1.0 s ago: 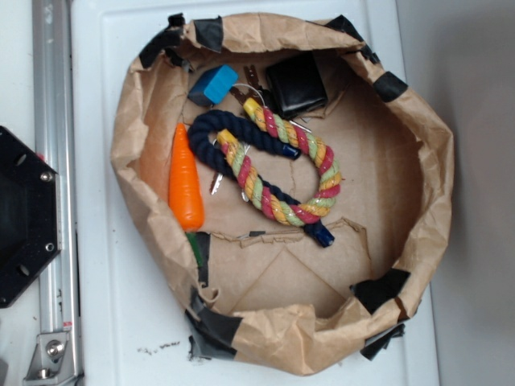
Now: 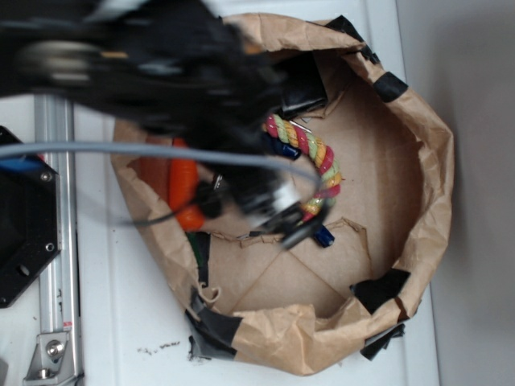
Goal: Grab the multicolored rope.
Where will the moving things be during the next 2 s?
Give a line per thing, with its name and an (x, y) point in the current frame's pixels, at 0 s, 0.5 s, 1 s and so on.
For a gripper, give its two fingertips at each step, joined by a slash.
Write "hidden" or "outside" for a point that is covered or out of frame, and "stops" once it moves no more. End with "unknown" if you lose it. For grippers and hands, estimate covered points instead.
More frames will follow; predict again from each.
multicolored rope: (285, 167) (285, 168) (286, 171) (284, 151) (262, 125)
black robot gripper: (219, 145)/(267, 122) (278, 176)/(325, 158) (311, 193)/(335, 185) (301, 169)/(324, 162) (282, 140)/(306, 135)

